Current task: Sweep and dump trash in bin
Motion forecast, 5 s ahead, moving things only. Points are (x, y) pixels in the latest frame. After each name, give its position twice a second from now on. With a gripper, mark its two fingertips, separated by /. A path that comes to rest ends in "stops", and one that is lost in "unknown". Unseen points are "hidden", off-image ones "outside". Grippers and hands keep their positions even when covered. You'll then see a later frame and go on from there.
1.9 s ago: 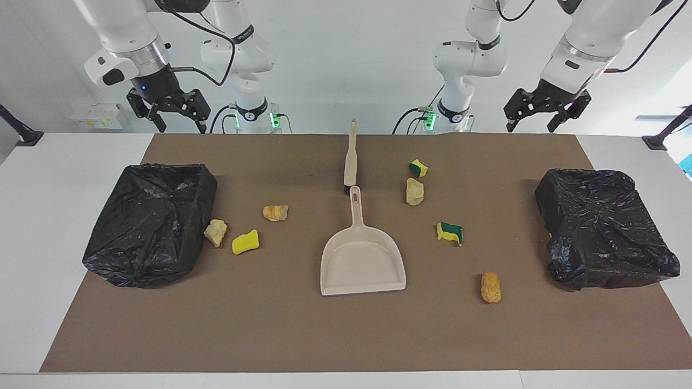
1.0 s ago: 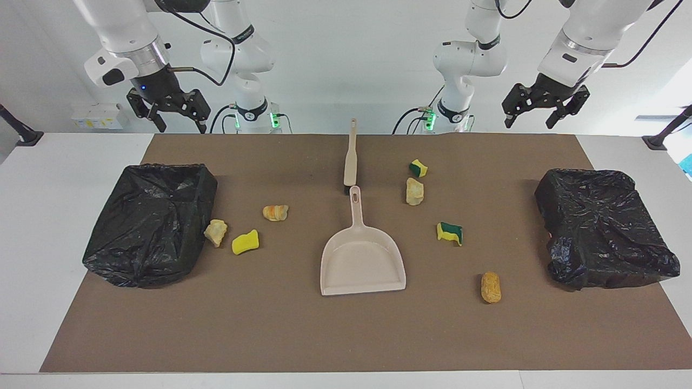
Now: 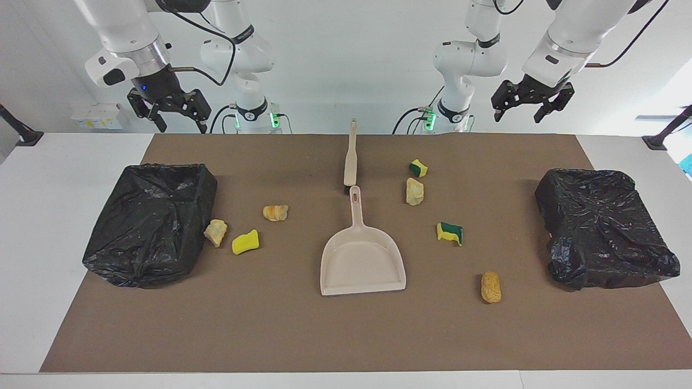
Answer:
beige dustpan: (362, 255) (362, 255) (362, 255) (362, 255) (362, 255) (362, 255) (362, 255) (362, 255) (361, 253) (348, 250) (333, 244)
beige hand brush: (350, 162) (350, 162) (350, 162) (350, 162) (350, 162) (350, 162) hidden hidden hidden (371, 162) (399, 161)
robot's left gripper: (499, 119)/(536, 119) (467, 121)/(503, 125) (425, 126)/(458, 130) (389, 124)/(420, 127) (361, 126)/(389, 128) (342, 131)/(367, 134) (337, 137)/(362, 140) (338, 138)/(361, 140) (347, 140)/(354, 141) (364, 137)/(371, 137) (387, 134)/(394, 133)
robot's right gripper: (165, 130)/(203, 131) (167, 131)/(204, 132) (187, 151)/(224, 151) (216, 174)/(252, 171) (259, 196)/(293, 192) (301, 208)/(333, 204) (340, 217)/(365, 215) (343, 216)/(361, 215) (349, 214)/(358, 213) (328, 207)/(338, 205) (290, 208)/(299, 202)

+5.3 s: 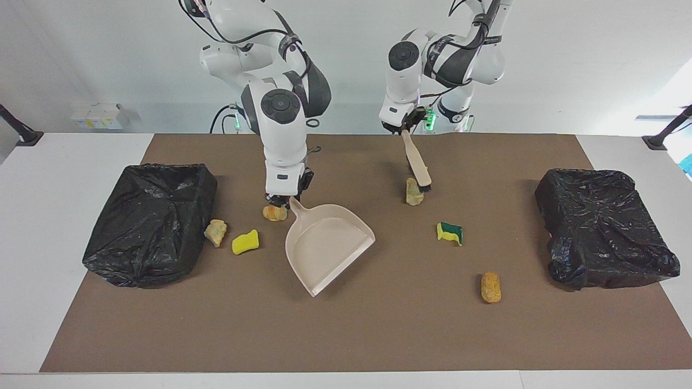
beige dustpan: (325, 241) (330, 221) (331, 204) (328, 205) (325, 206) (325, 207) (329, 207) (335, 207) stops
beige hand brush: (415, 160) (432, 155) (434, 150) (421, 154) (411, 159) (409, 172) (404, 182) (377, 177) (353, 177) (358, 170) (356, 155)
small yellow-green sponge piece: (417, 168) (417, 168) (417, 168) (412, 169) (407, 171) (404, 181) (396, 189) (368, 187) (343, 185) (347, 182) (345, 175)
croissant piece: (414, 191) (414, 191) (414, 191) (414, 191) (414, 193) (408, 203) (397, 215) (379, 221) stops
robot's left gripper: (399, 134)/(406, 131) (406, 134)/(412, 129) (404, 133)/(409, 128) (395, 139)/(400, 134) (385, 144)/(389, 140) (398, 159)/(404, 157) (396, 158)/(402, 158) (369, 152)/(375, 153) (349, 152)/(356, 154) (357, 144)/(364, 145) (356, 128)/(363, 129)
robot's right gripper: (287, 207)/(295, 201) (288, 199)/(294, 191) (291, 186)/(295, 179) (289, 189)/(293, 181) (284, 197)/(286, 189) (285, 199)/(287, 192) (289, 203)/(290, 195) (295, 204)/(296, 197) stops

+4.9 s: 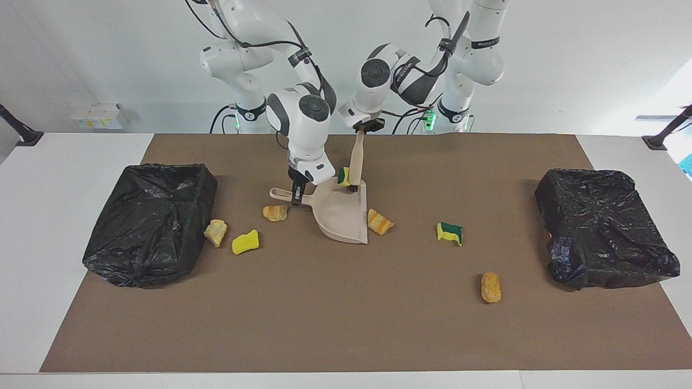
beige dustpan: (336, 207) (336, 207) (336, 208) (329, 209) (314, 208) (300, 205) (296, 198) (303, 182) (299, 169) (294, 163) (310, 153)
beige hand brush: (356, 158) (359, 150) (363, 151) (377, 158) (408, 173) (455, 194) (498, 219) (518, 248) (527, 277) (508, 276) (460, 258)
small yellow-green sponge piece: (345, 176) (345, 170) (343, 166) (342, 164) (342, 164) (342, 164) (342, 164) (344, 161) stops
oval golden bread roll: (491, 286) (491, 286) (491, 286) (491, 286) (491, 286) (491, 286) (491, 286) (491, 286) (491, 286) (489, 286) (443, 267)
robot's left gripper: (356, 132)/(363, 133) (359, 120)/(366, 121) (361, 123)/(368, 124) (367, 129)/(374, 129) (397, 144)/(405, 143) (439, 164)/(447, 163) (480, 184)/(488, 183) (501, 215)/(510, 214) (516, 243)/(525, 243) (499, 242)/(509, 242) (469, 228)/(477, 231)
robot's right gripper: (295, 205)/(297, 197) (295, 205)/(297, 197) (295, 205)/(297, 197) (292, 204)/(294, 197) (272, 201)/(275, 193) (252, 200)/(254, 192) (252, 194)/(254, 186) (265, 170)/(267, 163) (262, 155)/(265, 149) (258, 142)/(262, 136) (278, 127)/(284, 122)

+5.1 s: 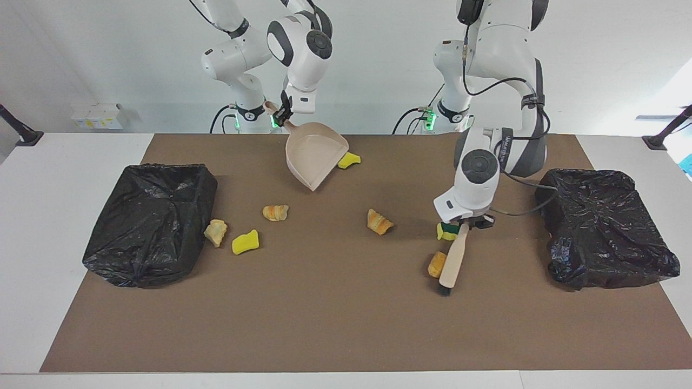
beige dustpan: (313, 151) (322, 158) (325, 174) (319, 178) (321, 183) (323, 185) stops
beige hand brush: (454, 256) (396, 224) (407, 209) (461, 215) (479, 217) (467, 214) (421, 201) (373, 184) (359, 179) (361, 180) (383, 188)
small yellow-green sponge piece: (349, 160) (357, 170) (362, 189) (361, 191) (361, 190) (361, 189) (361, 189) (361, 189) hidden hidden (362, 190)
croissant piece: (379, 221) (368, 211) (368, 211) (368, 212) (368, 212) (368, 212) (357, 211) (340, 210) (326, 207) stops
large green-topped yellow sponge piece: (450, 232) (450, 232) (450, 232) (450, 232) (450, 232) (445, 231) (401, 217) (351, 199) (320, 187) stops
oval golden bread roll: (438, 265) (377, 227) (374, 226) (375, 227) (375, 227) (375, 227) (372, 228) (366, 229) stops
robot's left gripper: (462, 225)/(470, 228) (413, 198)/(420, 202) (419, 179)/(427, 182) (466, 182)/(475, 185) (480, 186)/(488, 187) (465, 184)/(472, 185) (422, 177)/(429, 179) (377, 160)/(383, 163) (358, 152)/(365, 154) (363, 152)/(370, 154) (380, 157)/(387, 159)
robot's right gripper: (280, 125)/(285, 120) (293, 130)/(299, 126) (297, 146)/(304, 142) (285, 148)/(292, 144) (283, 158)/(289, 152) (285, 163)/(291, 157) (288, 165)/(293, 159) stops

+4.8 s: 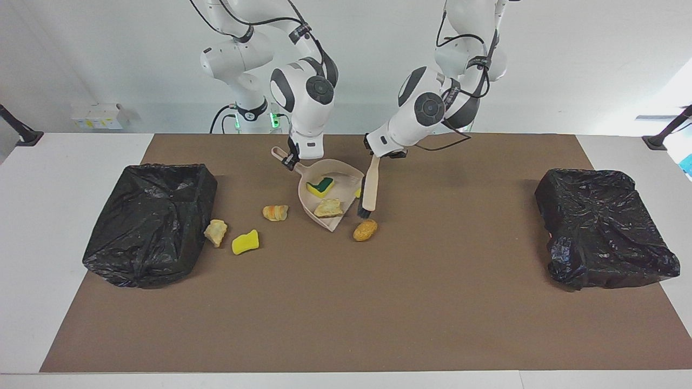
beige dustpan: (327, 189) (323, 188) (314, 187) (311, 188) (317, 189) (323, 191) (323, 191) (324, 191) (331, 194) (325, 193) (289, 186)
beige hand brush: (370, 183) (413, 200) (400, 211) (382, 211) (357, 196) (340, 180) (360, 182) (382, 178) (390, 157) (386, 145) (383, 143)
small yellow-green sponge piece: (362, 190) (361, 189) (358, 190) (357, 190) (355, 190) hidden hidden (344, 201) (353, 204) (349, 202) (315, 193)
croissant piece: (329, 207) (327, 207) (317, 207) (314, 207) (315, 204) (315, 200) (316, 201) (319, 201) (326, 204) (319, 203) (284, 198)
large green-topped yellow sponge piece: (321, 187) (317, 187) (307, 185) (304, 186) (311, 186) (320, 185) (321, 185) (323, 186) (330, 190) (324, 188) (288, 181)
oval golden bread roll: (365, 229) (365, 229) (365, 229) (359, 228) (338, 219) (327, 213) (330, 214) (332, 214) (341, 217) (336, 216) (303, 209)
robot's left gripper: (372, 154)/(379, 157) (411, 169)/(418, 171) (404, 184)/(412, 187) (384, 184)/(391, 187) (356, 166)/(363, 168) (341, 149)/(347, 153) (354, 147)/(360, 149) (382, 148)/(389, 150) (385, 129)/(392, 129) (376, 121)/(383, 120) (372, 122)/(379, 122)
robot's right gripper: (290, 169)/(295, 163) (286, 168)/(291, 162) (276, 164)/(282, 158) (271, 167)/(276, 161) (278, 171)/(283, 165) (285, 174)/(290, 168) (285, 174)/(290, 168) (286, 174)/(290, 168) (292, 179)/(297, 173) (284, 177)/(289, 171) (243, 174)/(248, 166)

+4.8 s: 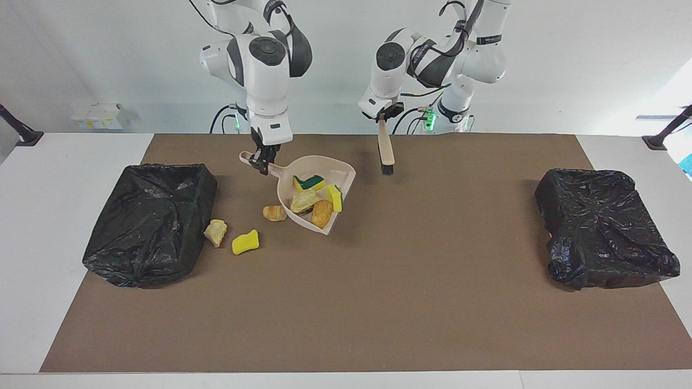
beige dustpan: (310, 189) (264, 182) (213, 172) (173, 173) (135, 175) (108, 178) (101, 180) (98, 179) (92, 177) (89, 174) (91, 171)
beige hand brush: (385, 143) (381, 143) (377, 147) (375, 148) (371, 147) stops
small yellow-green sponge piece: (335, 198) (291, 187) (243, 172) (204, 173) (166, 178) (138, 186) (141, 190) (151, 192) (157, 192) stops
croissant piece: (304, 200) (261, 196) (212, 188) (170, 187) (131, 188) (102, 192) (105, 199) (111, 204) (132, 217) (159, 231) (159, 231)
large green-topped yellow sponge piece: (309, 184) (263, 177) (213, 168) (173, 169) (136, 170) (111, 171) stops
oval golden bread roll: (321, 213) (280, 205) (233, 192) (193, 191) (154, 195) (122, 204) (137, 210) (159, 212) (166, 211) stops
robot's left gripper: (376, 122)/(383, 121) (371, 123)/(378, 123) (370, 123)/(376, 123) (370, 124)/(376, 125) (367, 125)/(379, 125) (379, 132)/(402, 129) (406, 141)/(430, 135) (433, 151)/(460, 148) (463, 165)/(494, 162) (486, 163)/(523, 161) (502, 134)/(541, 132)
robot's right gripper: (264, 174)/(269, 167) (215, 175)/(219, 166) (162, 174)/(165, 165) (118, 173)/(122, 165) (73, 168)/(78, 160) (46, 158)/(53, 150) (41, 150)/(51, 143) (41, 149)/(51, 141) (30, 144)/(39, 136) (26, 141)/(35, 133) (24, 141)/(30, 132)

